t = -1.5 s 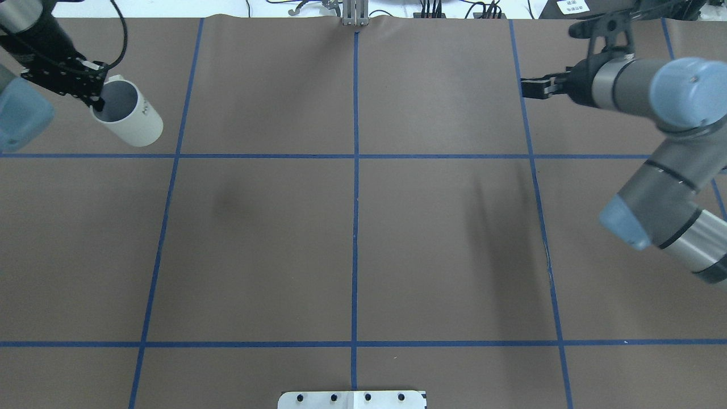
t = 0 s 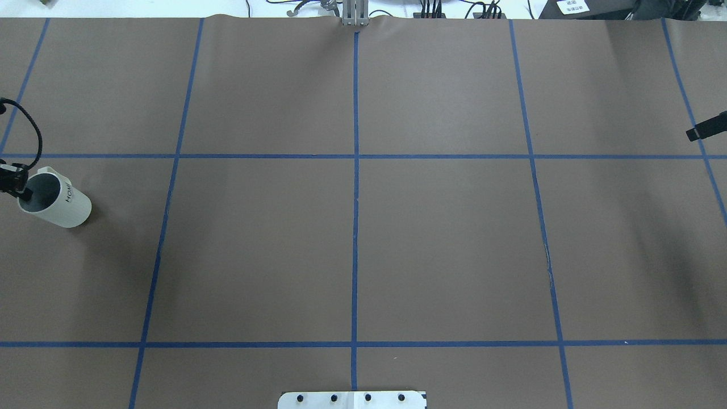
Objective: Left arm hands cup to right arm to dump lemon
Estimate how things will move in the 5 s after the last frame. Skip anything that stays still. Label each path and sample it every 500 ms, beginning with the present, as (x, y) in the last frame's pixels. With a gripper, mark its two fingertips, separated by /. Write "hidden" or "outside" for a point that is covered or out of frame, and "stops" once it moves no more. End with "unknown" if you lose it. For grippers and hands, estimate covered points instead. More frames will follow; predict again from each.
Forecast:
white mug: (56, 199) (55, 209) (55, 218) stops
robot's left gripper: (28, 197)/(29, 197) (31, 210)/(32, 210) (29, 218)/(31, 218) (10, 210)/(48, 212) outside outside outside outside outside outside outside
robot's right gripper: (689, 137)/outside (689, 136)/outside (688, 135)/outside (688, 133)/outside (722, 135)/outside outside outside stops

